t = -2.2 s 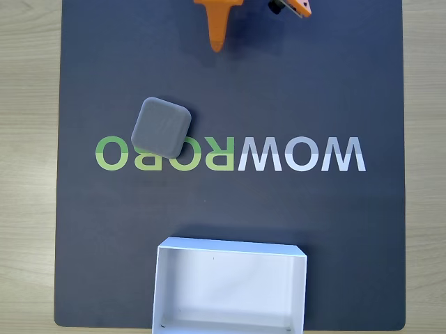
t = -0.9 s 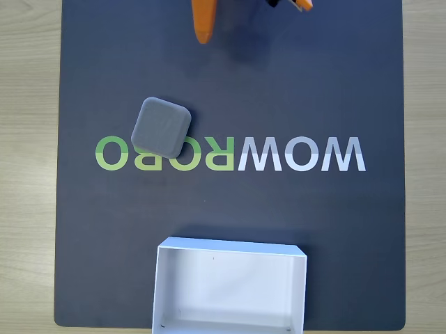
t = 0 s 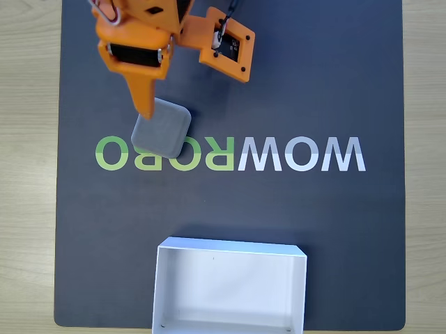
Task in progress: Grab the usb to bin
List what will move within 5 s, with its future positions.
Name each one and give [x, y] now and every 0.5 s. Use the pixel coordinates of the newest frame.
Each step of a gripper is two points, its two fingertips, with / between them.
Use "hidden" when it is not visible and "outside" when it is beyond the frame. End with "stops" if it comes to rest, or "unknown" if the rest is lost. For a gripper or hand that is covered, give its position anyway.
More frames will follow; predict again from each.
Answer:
gray rounded case: [162, 127] [162, 127] [162, 127] [162, 127] [131, 113] [100, 100] [93, 71] [174, 48] [221, 250] [221, 306] [229, 307]
gripper: [163, 64]/[165, 26] [148, 75]/[153, 17] [159, 94]/[161, 39] [170, 98]/[170, 45] [166, 96]/[168, 55] [153, 99]/[157, 56] [91, 36]/[110, 1] [206, 38]/[196, 7] [227, 225]/[218, 177] [227, 276]/[220, 229] [230, 283]/[220, 238]

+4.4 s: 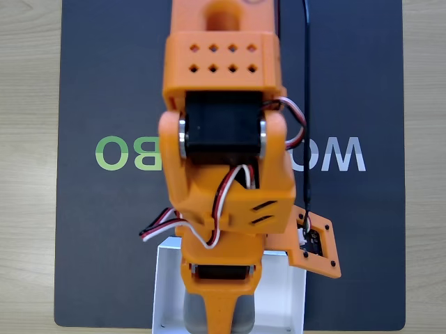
gray rounded case: [220, 306] [227, 307] [235, 308] [242, 297] stops
gripper: [226, 271]/[219, 224] [227, 283]/[219, 238] [237, 285]/[224, 238] [239, 285]/[216, 219] [222, 265]/[215, 225] [201, 138]/[201, 137] [226, 93]/[225, 91] [228, 66]/[227, 63] [228, 43]/[228, 39] stops

